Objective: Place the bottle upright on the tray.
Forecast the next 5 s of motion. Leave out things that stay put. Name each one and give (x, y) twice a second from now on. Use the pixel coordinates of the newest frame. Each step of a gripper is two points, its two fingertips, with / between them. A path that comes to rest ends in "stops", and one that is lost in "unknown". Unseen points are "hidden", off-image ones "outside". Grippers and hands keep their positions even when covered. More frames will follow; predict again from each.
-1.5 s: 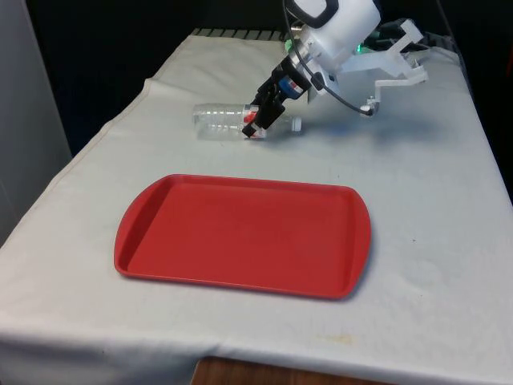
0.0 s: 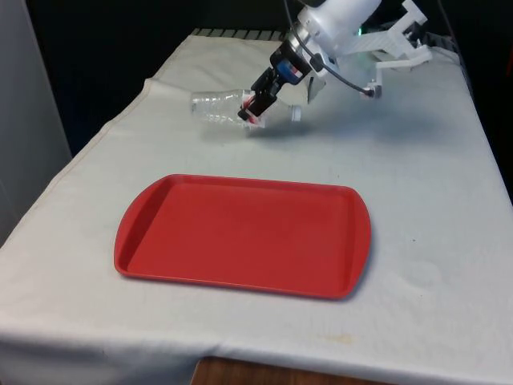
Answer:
clear plastic bottle: (242, 109) (243, 104) (243, 100) (245, 98) (249, 99) (253, 101) (253, 98) (244, 76) (234, 47) (227, 28) (217, 16)
black two-finger gripper: (241, 117)/(246, 103) (241, 112)/(246, 99) (241, 108)/(247, 96) (243, 105)/(249, 95) (246, 107)/(254, 97) (250, 108)/(258, 99) (251, 105)/(261, 97) (242, 83)/(254, 76) (230, 54)/(244, 48) (222, 33)/(237, 29) (213, 17)/(228, 17)

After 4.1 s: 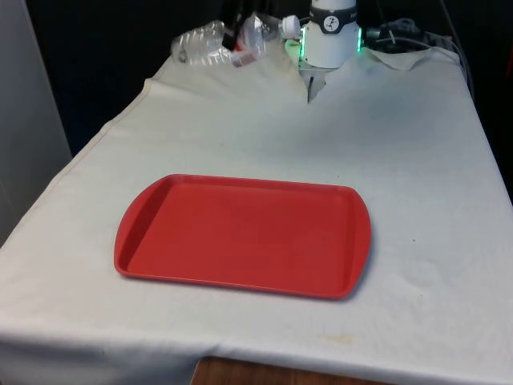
clear plastic bottle: (232, 42) (226, 24) (215, 14) (210, 10) (217, 16) (224, 23) (231, 30) (238, 36) (242, 42) (243, 49) (242, 55)
black two-finger gripper: (228, 48)/(242, 43) (220, 30)/(236, 26) (211, 14)/(226, 14) (207, 8)/(222, 11) (213, 13)/(229, 16) (220, 17)/(237, 20) (226, 22)/(244, 25) (231, 29)/(250, 32) (235, 36)/(255, 38) (233, 45)/(255, 47) (230, 56)/(254, 57)

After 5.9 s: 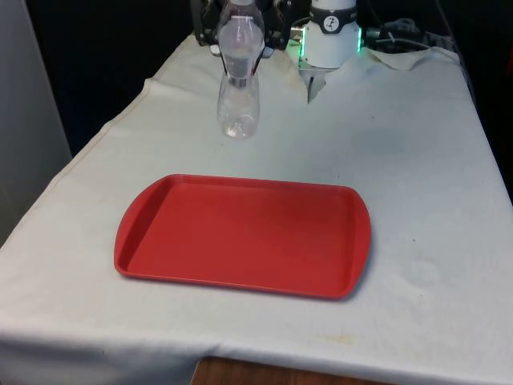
clear plastic bottle: (240, 66) (238, 73) (237, 78) (236, 77) (235, 88) (230, 107) (225, 126) (220, 140) (216, 151) (216, 150) (220, 153)
black two-finger gripper: (226, 75)/(252, 75) (224, 82)/(251, 82) (222, 87)/(249, 88) (221, 85)/(248, 87) (220, 96)/(246, 99) (215, 113)/(241, 119) (211, 131)/(236, 137) (206, 144)/(230, 151) (203, 153)/(225, 161) (203, 152)/(224, 160) (206, 156)/(228, 164)

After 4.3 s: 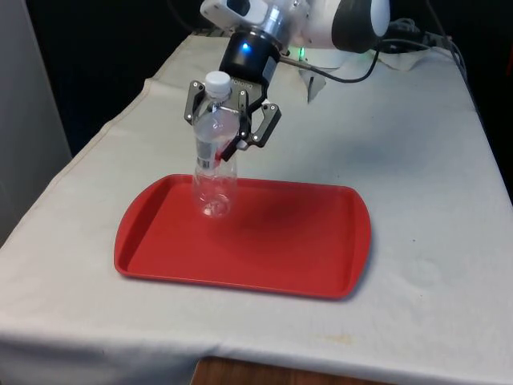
clear plastic bottle: (216, 148) (218, 152) (221, 156) (224, 161) (228, 167) (226, 175) (226, 178) stops
black two-finger gripper: (202, 151)/(224, 159) (205, 154)/(226, 162) (208, 157)/(229, 166) (211, 160)/(232, 170) (215, 165)/(235, 176) (212, 171)/(232, 183) (212, 174)/(232, 186) (212, 175)/(232, 187) (212, 176)/(234, 189) (210, 175)/(237, 188) (207, 167)/(243, 181)

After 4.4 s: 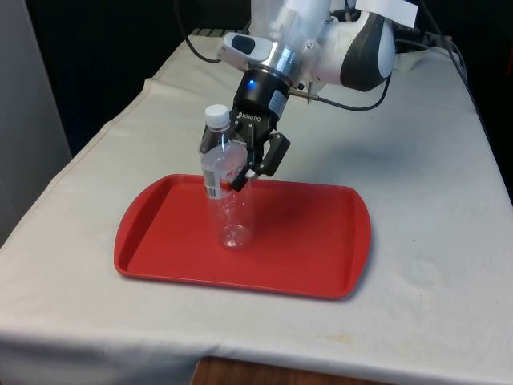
black two-finger gripper: (211, 176)/(236, 189) (208, 168)/(242, 182) (205, 160)/(249, 175) (202, 152)/(256, 168) (197, 131)/(254, 142) (193, 110)/(251, 117) (189, 91)/(250, 95) (185, 71)/(252, 73) (184, 55)/(256, 57) (185, 40)/(262, 43) (189, 29)/(269, 31)

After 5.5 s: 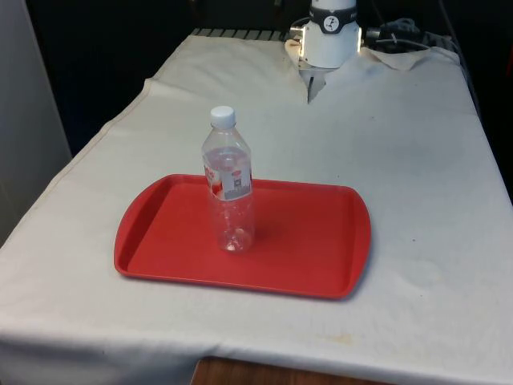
black two-finger gripper: (195, 15)/(277, 18) (198, 17)/(281, 20) (196, 29)/(279, 31) (194, 36)/(275, 37) (192, 42)/(269, 44) (179, 49)/(254, 54) (167, 54)/(240, 62) (159, 54)/(230, 64) (155, 44)/(226, 53) (152, 28)/(225, 37) (153, 16)/(228, 24)

